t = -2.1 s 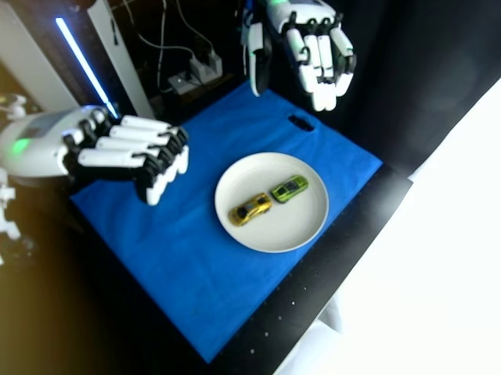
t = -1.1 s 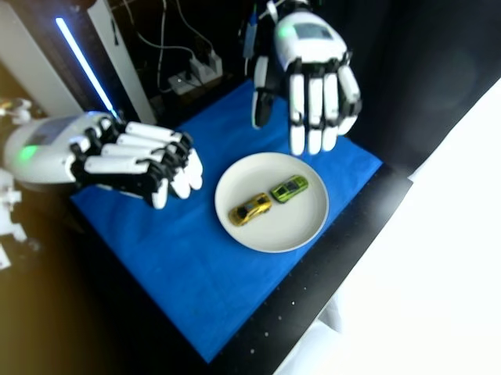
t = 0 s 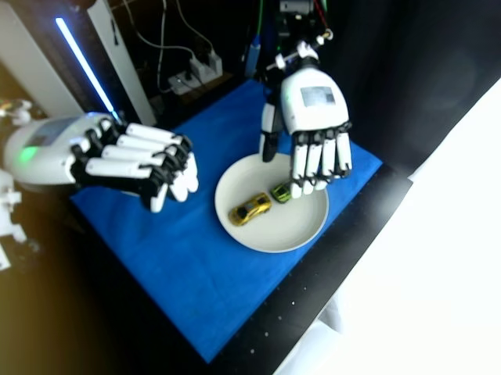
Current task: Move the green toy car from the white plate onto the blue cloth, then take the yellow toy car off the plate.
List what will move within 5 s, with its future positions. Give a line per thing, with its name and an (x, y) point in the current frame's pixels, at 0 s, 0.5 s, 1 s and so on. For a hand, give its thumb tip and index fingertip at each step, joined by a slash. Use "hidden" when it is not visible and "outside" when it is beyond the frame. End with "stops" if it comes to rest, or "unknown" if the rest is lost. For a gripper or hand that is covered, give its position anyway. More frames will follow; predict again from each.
green toy car: (290, 188) (290, 188) (290, 188) (290, 186) (287, 183) (285, 166) (283, 141) (263, 124) (248, 116) (238, 124) (228, 132)
left robot hand: (142, 193)/(156, 209) (143, 192)/(155, 211) (144, 192)/(157, 210) (144, 191)/(158, 209) (145, 191)/(159, 209) (145, 193)/(159, 211) (146, 195)/(160, 214) (146, 201)/(163, 218) (142, 209)/(157, 227) (158, 218)/(169, 235) (174, 228)/(181, 242)
right robot hand: (267, 159)/(295, 195) (268, 167)/(293, 204) (269, 171)/(294, 207) (274, 175)/(293, 207) (277, 175)/(289, 200) (274, 160)/(287, 179) (272, 137)/(286, 151) (253, 120)/(260, 132) (237, 109)/(240, 122) (240, 104)/(254, 121) (243, 99)/(268, 121)

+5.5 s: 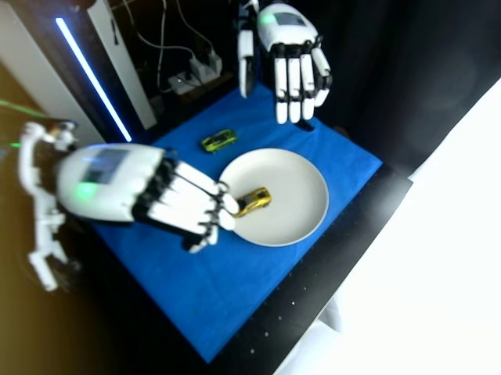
left robot hand: (190, 237)/(193, 249) (208, 225)/(214, 241) (226, 214)/(236, 234) (236, 211)/(249, 230) (240, 210)/(255, 228) (242, 209)/(265, 228) (242, 211)/(258, 230) (240, 213)/(246, 231) (240, 213)/(251, 231) (242, 215)/(267, 231) (243, 214)/(258, 231)
right robot hand: (246, 94)/(282, 120) (256, 93)/(285, 113) (266, 93)/(289, 105) (269, 93)/(291, 103) (275, 92)/(286, 95) (276, 93)/(284, 94) (275, 93)/(283, 94) (273, 93)/(282, 95) (274, 94)/(282, 95) stops

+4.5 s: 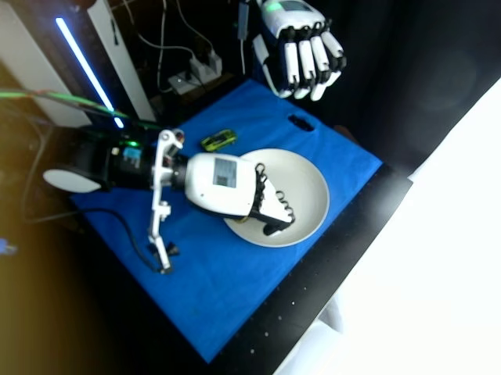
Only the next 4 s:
yellow toy car: (250, 205) (253, 210) (246, 204) (217, 190) (183, 178) (164, 187) (163, 198) stops
left robot hand: (242, 215)/(267, 231) (243, 214)/(258, 231) (233, 208)/(237, 226) (201, 198)/(188, 216) (169, 185)/(149, 197) (154, 187)/(149, 199) (129, 194)/(151, 209) (82, 207)/(98, 224) outside
right robot hand: (278, 94)/(284, 95) (277, 94)/(283, 95) (278, 95)/(283, 96) (277, 96)/(283, 98) (278, 97)/(283, 100) (278, 97)/(284, 99) (278, 91)/(285, 91) (281, 80)/(290, 77) outside

